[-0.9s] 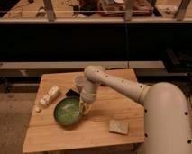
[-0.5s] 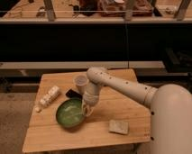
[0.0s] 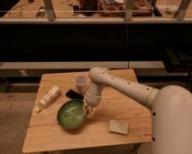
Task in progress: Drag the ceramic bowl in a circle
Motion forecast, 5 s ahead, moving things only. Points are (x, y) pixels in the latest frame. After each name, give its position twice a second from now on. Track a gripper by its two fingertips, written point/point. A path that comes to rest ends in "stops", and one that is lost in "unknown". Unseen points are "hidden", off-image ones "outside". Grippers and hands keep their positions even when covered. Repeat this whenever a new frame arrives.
green ceramic bowl: (72, 114) (69, 126) (65, 127) (61, 121) (57, 116) (63, 115) (67, 114) (70, 114) (72, 115) (73, 119) (72, 121)
robot's right gripper: (87, 116)/(86, 115) (85, 126)/(83, 126) (81, 128)/(79, 128) (71, 126)/(70, 126) (73, 114)/(72, 114) (78, 113)/(76, 112) (81, 113)/(80, 112) (88, 113)/(87, 112) (87, 116)/(86, 115) (90, 120)/(89, 119) (88, 121)/(87, 121)

